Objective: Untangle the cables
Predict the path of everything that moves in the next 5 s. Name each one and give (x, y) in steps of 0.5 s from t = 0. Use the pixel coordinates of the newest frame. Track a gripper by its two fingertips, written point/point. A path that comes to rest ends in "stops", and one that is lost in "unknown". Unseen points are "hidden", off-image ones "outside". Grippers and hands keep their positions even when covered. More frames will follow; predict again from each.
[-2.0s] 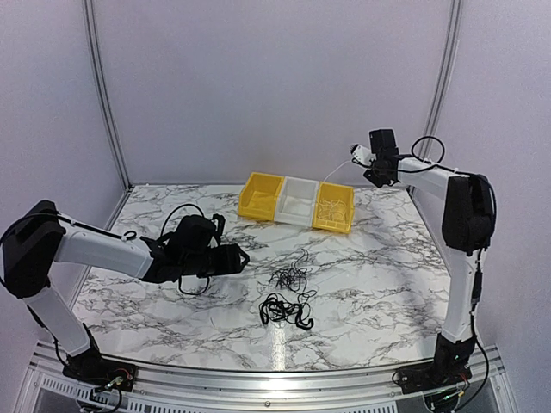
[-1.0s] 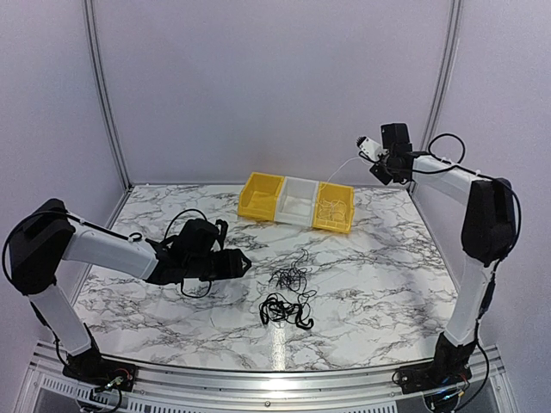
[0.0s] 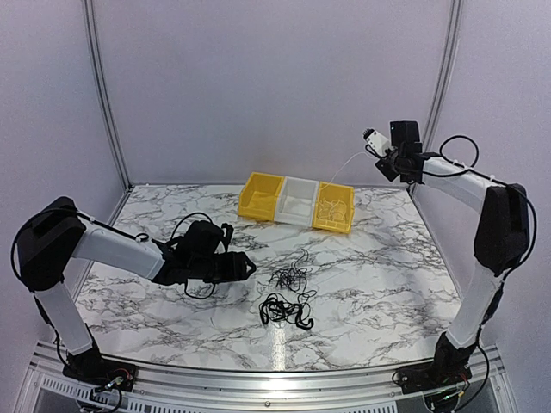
thin black cable: (292, 274) (292, 274) (292, 274) (292, 274) (292, 274) (292, 274) (292, 274) (289, 269) (281, 251) (274, 217) (289, 181)
thin black cable: (292, 301) (292, 301) (292, 301) (292, 301) (292, 301) (292, 301) (292, 301) (292, 301) (291, 298) (287, 293) (279, 288)
thin black cable: (292, 282) (292, 282) (292, 282) (292, 282) (292, 282) (292, 282) (292, 282) (290, 281) (284, 276) (277, 262) (277, 244)
robot's left gripper: (235, 271)/(254, 268) (237, 273)/(256, 270) (237, 275)/(256, 272) (237, 277)/(256, 274) (236, 277)/(255, 274) (242, 273)/(261, 273) (258, 275)/(275, 279) (241, 278)/(260, 280) (245, 258)/(265, 261) (269, 229)/(289, 232) (272, 261)/(283, 262)
robot's right gripper: (390, 158)/(390, 158) (401, 160)/(401, 160) (371, 179)/(371, 179) (342, 193)/(342, 193) (335, 203)/(343, 196) (346, 189)/(355, 181) (311, 256)/(316, 242) (293, 251)/(295, 241) (282, 205)/(282, 205) (272, 178)/(272, 178) (301, 78)/(301, 78)

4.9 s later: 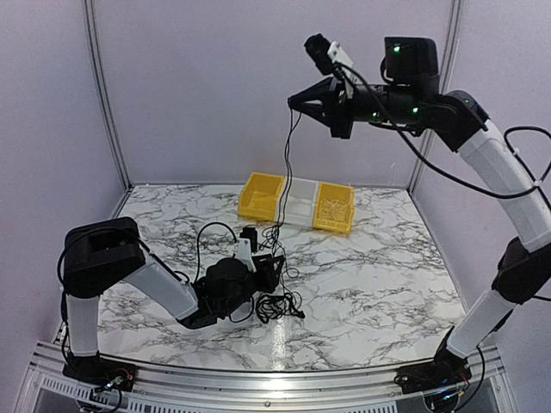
thin black cable: (284, 188) (307, 157) (292, 220) (294, 242) (285, 247) (262, 248) (235, 226) (195, 154) (187, 123) (128, 101) (186, 140)
thin black cable: (282, 290) (266, 280) (257, 284) (261, 282) stops
thin black cable: (275, 249) (284, 229) (279, 262) (294, 285) (290, 292) (291, 292) (289, 293) (299, 268) (305, 261) (309, 263) (305, 265)
thick black cable: (278, 307) (261, 302) (258, 299) stops
robot's left gripper: (271, 258)/(283, 259) (268, 275)/(271, 275) (214, 262)/(229, 264) (238, 218)/(266, 231) (266, 208)/(275, 212) (240, 206)/(240, 206) (193, 165)/(193, 165) (124, 57)/(124, 57) (103, 11)/(103, 10) outside (119, 47)/(119, 47)
robot's right gripper: (289, 103)/(289, 103) (333, 38)/(333, 38) (309, 159)/(309, 159) (294, 179)/(295, 179) (286, 185)/(286, 185) (278, 258)/(287, 239) (278, 288)/(282, 277) (293, 273)/(300, 264) (302, 268)/(306, 263) (314, 260)/(317, 257) (313, 252)/(322, 241)

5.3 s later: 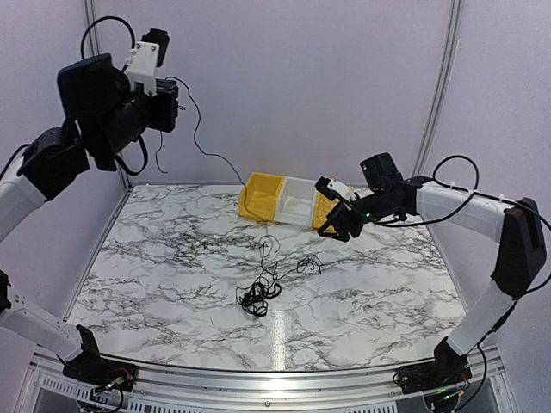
thin black cable: (218, 161) (236, 156) (233, 141) (247, 167) (251, 180) (251, 191) (241, 214) (230, 233) (226, 240) (226, 240) (227, 231)
robot's left gripper: (174, 85)/(175, 85) (234, 63)/(234, 64) (224, 49)/(225, 49) (243, 91)/(243, 91) (250, 112)/(251, 112) (247, 129)/(247, 129) (218, 170)/(218, 170) (199, 222)/(199, 222) stops
robot's right gripper: (319, 233)/(328, 218) (340, 260)/(350, 239) (338, 261)/(348, 241) (318, 221)/(328, 203) (270, 198)/(281, 183) (261, 184)/(263, 181) (261, 150)/(266, 142) (259, 232)/(264, 216) (249, 241)/(254, 223) (241, 229)/(245, 212) (240, 216)/(240, 215)

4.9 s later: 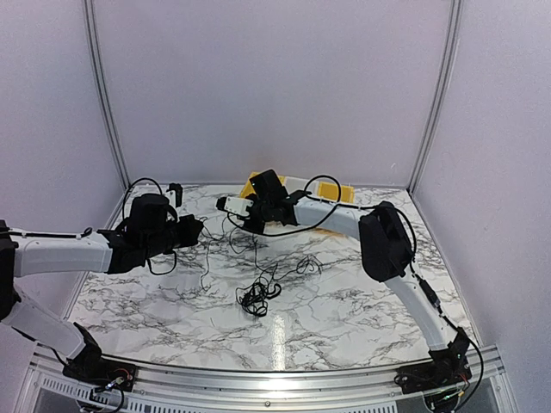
thin black cable: (226, 238) (235, 198) (271, 171) (291, 164) (305, 162) (307, 167) (298, 180) (299, 190) (297, 198) stops
robot's left gripper: (201, 225)/(201, 225) (187, 240)/(203, 236) (183, 246)/(199, 242) (183, 248)/(198, 243) (183, 248)/(198, 243) (183, 251)/(198, 247) (181, 255)/(196, 251) (181, 255)/(196, 251) (181, 256)/(196, 251) (184, 257)/(199, 253) (212, 261)/(228, 260)
robot's right gripper: (240, 218)/(240, 218) (243, 158)/(243, 158) (281, 112)/(281, 112) (306, 100)/(306, 100) (321, 107)/(321, 107) (323, 108)/(323, 108) (300, 135)/(300, 135) (310, 155)/(310, 155) (304, 173)/(304, 173) (302, 191)/(306, 187) (307, 189)/(316, 178)

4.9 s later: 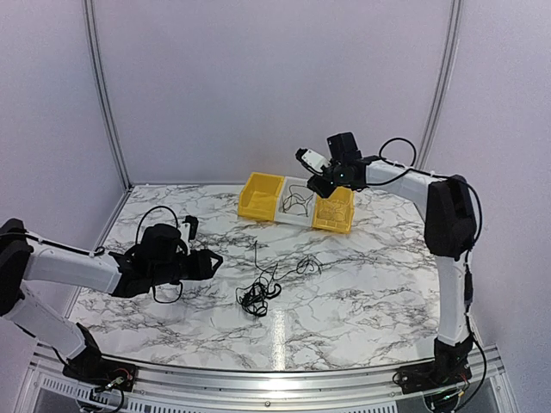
thin black cable: (260, 281) (260, 281) (259, 281) (258, 280) (256, 271) (256, 251) (255, 231) (255, 223) (255, 235) (252, 244) (241, 246)
thin black cable: (303, 267) (303, 267) (303, 267) (303, 267) (300, 267) (293, 266) (286, 266) (283, 270) (286, 281) (286, 288) (280, 287)
thick black cable: (257, 299) (257, 299) (257, 299) (257, 299) (258, 295) (259, 285) (260, 276) (262, 273) (265, 283) (265, 290) (261, 292)
robot's left gripper: (205, 260)/(221, 260) (214, 262)/(229, 260) (206, 262)/(221, 260) (207, 264)/(222, 261) (219, 262)/(234, 260) (254, 268)/(265, 266) (251, 283)/(255, 282) (218, 260)/(230, 263) (233, 230)/(254, 238) (254, 226)/(258, 227) (234, 234)/(234, 234)
robot's right gripper: (308, 188)/(317, 177) (258, 246)/(264, 232) (249, 258)/(256, 244) (242, 246)/(242, 246) (237, 212)/(237, 212) (232, 158)/(232, 158) (246, 95)/(246, 95) (250, 144)/(250, 144) (244, 159)/(244, 159) (240, 162)/(240, 162) (259, 270)/(264, 251)

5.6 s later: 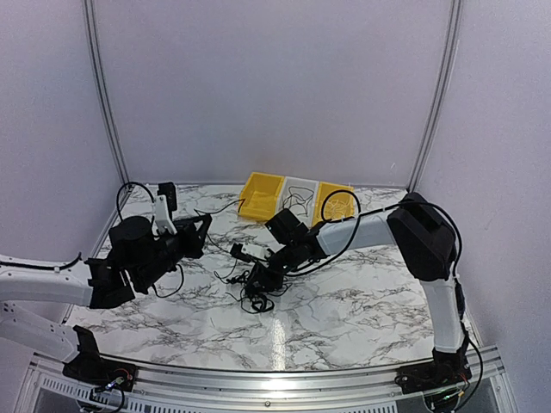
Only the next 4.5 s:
thin black cable: (226, 248) (176, 147) (183, 132) (216, 170) (218, 180) (222, 193) (226, 193) (238, 197) (254, 195) (255, 179)
thin black cable: (273, 286) (275, 286) (282, 283) (287, 282) stops
thick black cable: (255, 294) (257, 292) (261, 289) stops
robot's left gripper: (209, 217)/(209, 217) (136, 53)/(136, 53) (160, 71)/(160, 71) (186, 121)/(186, 121) (202, 141)/(202, 141) (209, 140)/(209, 140) (216, 148)/(216, 148) (203, 159)/(219, 154) (172, 200)/(190, 195) (174, 212)/(192, 209)
robot's right gripper: (248, 290)/(250, 282) (248, 289)/(252, 275) (267, 282)/(273, 268) (272, 233)/(277, 213) (244, 193)/(250, 172) (232, 204)/(237, 183) (235, 189)/(242, 170) (240, 181)/(241, 181) (261, 158)/(261, 158) (271, 146)/(271, 146)

